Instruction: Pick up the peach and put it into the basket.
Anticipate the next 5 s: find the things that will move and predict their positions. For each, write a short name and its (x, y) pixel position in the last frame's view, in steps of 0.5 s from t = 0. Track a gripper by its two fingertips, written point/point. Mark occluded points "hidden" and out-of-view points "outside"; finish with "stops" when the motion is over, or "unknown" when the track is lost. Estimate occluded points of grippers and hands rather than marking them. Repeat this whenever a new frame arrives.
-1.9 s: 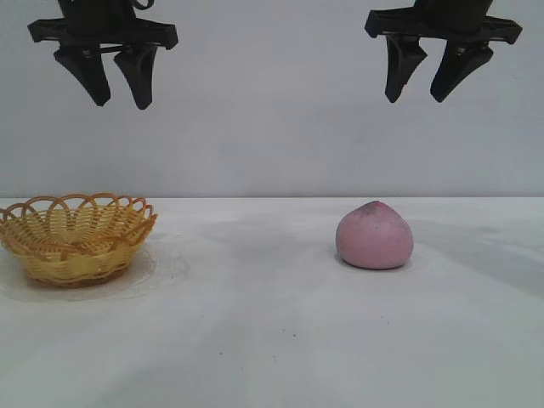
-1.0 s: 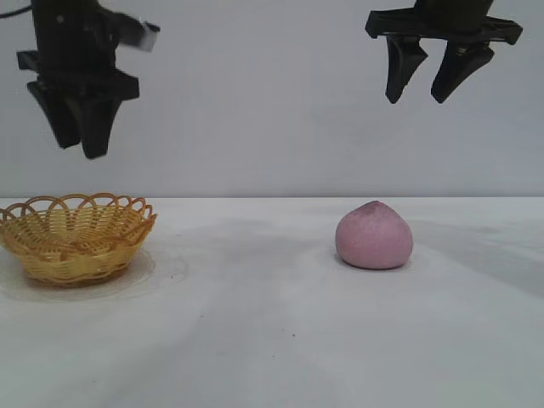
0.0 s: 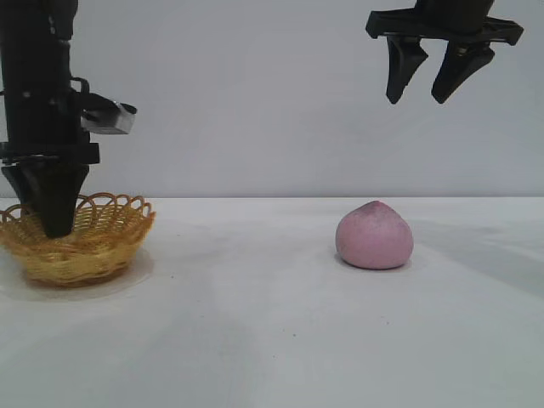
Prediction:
yellow wicker basket: (75, 240) (148, 204) (210, 200) (226, 218) (231, 232) stops
left gripper: (51, 231)/(59, 236) (69, 193)/(85, 190) (125, 223)/(135, 201) (138, 232)/(150, 209) (131, 250)/(168, 216) (85, 222)/(136, 189) outside outside outside outside outside
right gripper: (393, 104)/(439, 103) (393, 104)/(439, 103) (391, 103)/(439, 104) (391, 103)/(438, 104) (391, 103)/(438, 104) (392, 104)/(438, 104) (390, 104)/(437, 105) (389, 106)/(437, 107) (385, 106)/(432, 109) (385, 108)/(432, 112) (386, 118)/(435, 123)

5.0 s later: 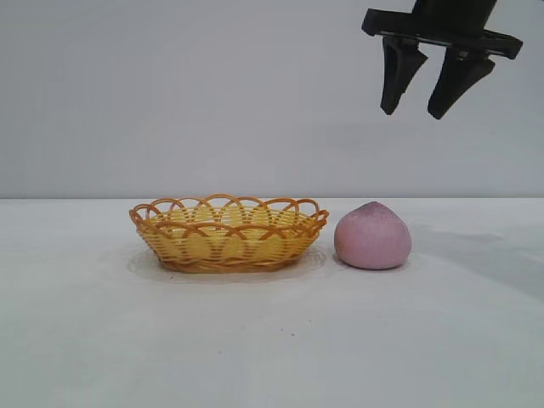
pink peach: (374, 236) (374, 236) (375, 227) (329, 150) (252, 165) (228, 214) (229, 222) stops
right gripper: (388, 114)/(436, 118) (369, 167)/(419, 177) (373, 193)/(402, 191) (331, 134)/(349, 126) (254, 155)/(272, 148) (223, 190)/(255, 194) (272, 163)/(312, 173) (370, 129)/(412, 136) outside outside outside

